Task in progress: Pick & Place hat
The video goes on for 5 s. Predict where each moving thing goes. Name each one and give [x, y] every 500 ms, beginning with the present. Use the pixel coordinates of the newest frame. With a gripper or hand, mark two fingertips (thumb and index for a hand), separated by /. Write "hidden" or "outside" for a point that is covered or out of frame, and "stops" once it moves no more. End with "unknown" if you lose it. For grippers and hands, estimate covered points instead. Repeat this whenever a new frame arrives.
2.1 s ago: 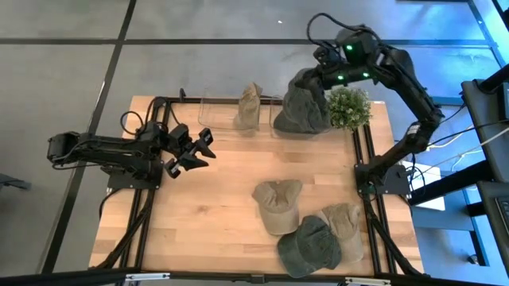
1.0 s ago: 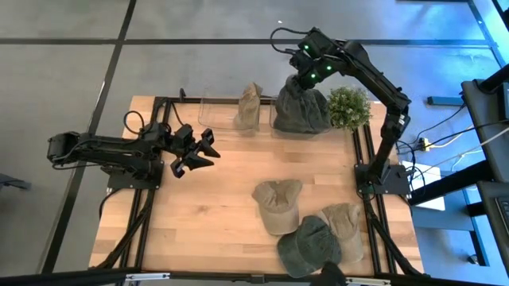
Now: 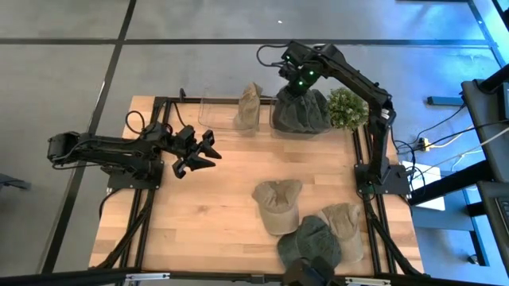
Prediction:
robot's left gripper: [221, 158]/[216, 164] [221, 158]/[216, 164] [221, 158]/[216, 164] [230, 156]/[226, 162] [236, 163]/[233, 170] [244, 173]/[243, 179] [256, 178]/[258, 184] [255, 183]/[258, 187] [259, 186]/[262, 191] [260, 194]/[261, 196] [262, 191]/[262, 191]
robot's right gripper: [286, 101]/[287, 100] [284, 104]/[287, 101] [292, 88]/[298, 83] [286, 123]/[289, 116] [286, 157]/[288, 150] [289, 157]/[291, 150] stops

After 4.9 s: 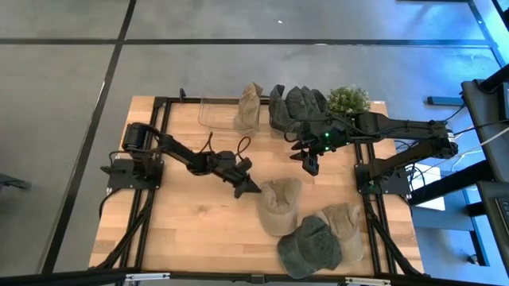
tan cap: [278, 206] [258, 190] [237, 213] [231, 216] [230, 211] [230, 210] [230, 213] [230, 218] [231, 221] [236, 204] [242, 184]
robot's left gripper: [261, 192]/[261, 192] [255, 188]/[255, 188] [231, 205]/[231, 205] [227, 206]/[227, 206] [219, 202]/[219, 202] [218, 200]/[218, 200] [218, 200]/[218, 200] [218, 200]/[218, 200] [218, 200]/[218, 200] [218, 193]/[218, 193] [224, 182]/[219, 185]
robot's right gripper: [290, 158]/[292, 150] [285, 165]/[284, 157] [262, 174]/[259, 158] [249, 194]/[243, 179] [240, 184]/[235, 171] [238, 185]/[232, 175] [248, 195]/[238, 188] [247, 197]/[240, 191] [244, 195]/[244, 195] [253, 183]/[253, 183] [254, 181]/[254, 181]

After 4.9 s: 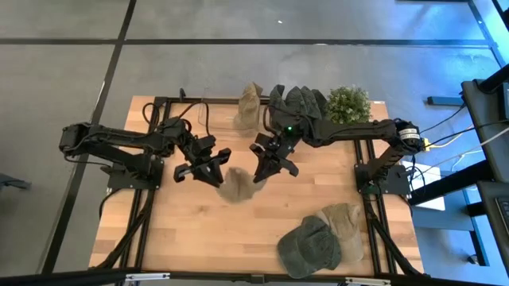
tan cap: [239, 185] [251, 179] [262, 164] [262, 158] [262, 152] [260, 139] [258, 125] [263, 120] [268, 137] [257, 150] [257, 157]
robot's left gripper: [223, 184]/[219, 186] [225, 169]/[218, 173] [239, 138]/[236, 143] [239, 116]/[240, 122] [231, 104]/[233, 111] [234, 115]/[235, 121] [231, 133]/[232, 137] [228, 122]/[227, 130] [231, 113]/[231, 126] [245, 122]/[243, 132] [249, 131]/[246, 141]
robot's right gripper: [254, 182]/[254, 182] [261, 165]/[261, 165] [268, 151]/[267, 151] [266, 150]/[266, 150] [266, 149]/[266, 149] [262, 129]/[262, 129] [266, 102]/[266, 101] [265, 102]/[265, 102] [266, 123]/[266, 123] [259, 140]/[259, 140] [257, 147]/[257, 147]

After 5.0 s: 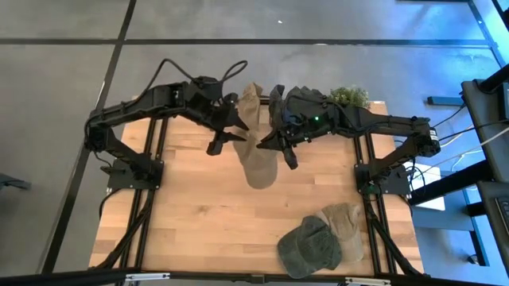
tan cap: [257, 157] [253, 160] [252, 160] [251, 156] [247, 144] [242, 131] [239, 120] [238, 113] stops
hand on the left: outside outside outside outside outside outside outside [181, 284]/[175, 277] [198, 284]/[187, 278] [205, 281]/[196, 275] [215, 284]/[216, 277]
robot's left gripper: [249, 131]/[246, 141] [251, 135]/[248, 144] [250, 142]/[248, 149] [249, 145]/[248, 146] [245, 146]/[244, 147] [240, 129]/[240, 130] [232, 102]/[232, 103] [233, 97]/[232, 98] [233, 98]/[232, 99] [231, 104]/[230, 105] [240, 108]/[238, 109]
robot's right gripper: [257, 147]/[257, 147] [255, 150]/[255, 149] [255, 150]/[255, 150] [255, 151]/[255, 149] [271, 147]/[268, 136] [295, 134]/[293, 122] [292, 132]/[293, 120] [293, 132]/[294, 121] stops

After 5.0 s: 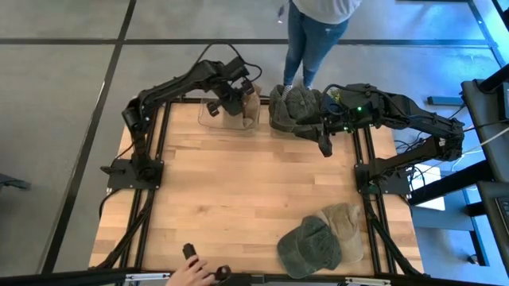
dark green cap: [309, 247] [309, 247] [309, 247] [309, 247] [309, 247] [309, 247] [309, 247] [308, 247] [305, 247] [302, 247] [304, 229]
robot's left gripper: [240, 108]/[238, 109] [244, 103]/[242, 105] [251, 89]/[245, 96] [245, 92]/[244, 102] [253, 132]/[250, 141] [249, 141]/[245, 150] stops
robot's right gripper: [295, 134]/[296, 124] [296, 136]/[297, 125] [297, 137]/[298, 126] [303, 150]/[304, 142] [310, 189]/[314, 182] [323, 227]/[329, 221] [332, 254]/[338, 250] [335, 255]/[342, 250] [326, 255]/[332, 251] [325, 252]/[326, 252] [320, 244]/[321, 244]

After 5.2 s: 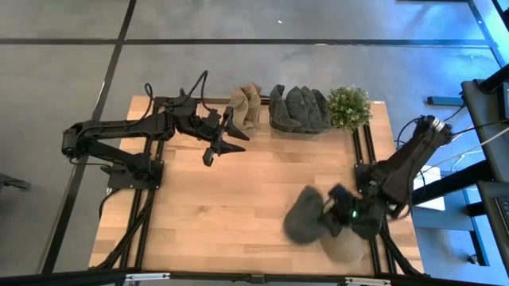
dark green cap: [307, 217] [301, 155] [294, 92] [287, 97] [293, 100] [287, 101] [285, 101] [285, 107] [285, 106] stops
robot's left gripper: [249, 140]/[246, 149] [242, 140]/[241, 148] [241, 142]/[241, 149] [239, 143]/[240, 150] [240, 143]/[240, 150] [240, 147]/[239, 154] [238, 150]/[238, 158] [238, 150]/[238, 158] [236, 152]/[235, 160] stops
robot's right gripper: [318, 221]/[318, 220] [323, 140]/[323, 139] [306, 89]/[306, 88] [285, 92]/[285, 91] [303, 86]/[303, 86] [288, 92]/[288, 91] [280, 95]/[281, 95] [273, 101]/[274, 101] [275, 102]/[280, 99] [288, 102]/[298, 97] [292, 110]/[301, 105]

